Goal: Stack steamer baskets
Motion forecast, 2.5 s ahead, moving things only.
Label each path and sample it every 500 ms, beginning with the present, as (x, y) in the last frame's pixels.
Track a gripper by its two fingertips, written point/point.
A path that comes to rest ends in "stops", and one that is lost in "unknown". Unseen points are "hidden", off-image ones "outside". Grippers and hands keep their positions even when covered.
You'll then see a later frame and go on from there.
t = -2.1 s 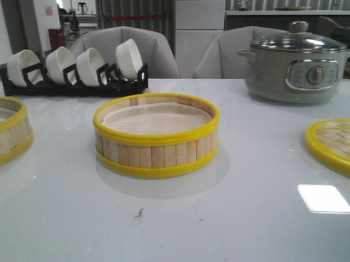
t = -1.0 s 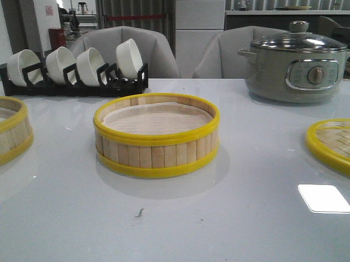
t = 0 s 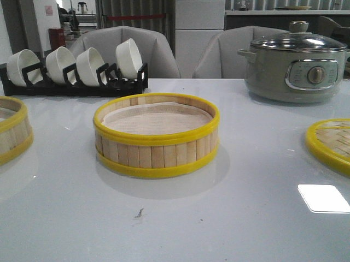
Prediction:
black robot gripper: outside (2, 42)/(0, 39) (24, 111)/(1, 106) (41, 128)/(8, 122) (37, 129)/(7, 123) (26, 129)/(0, 124)

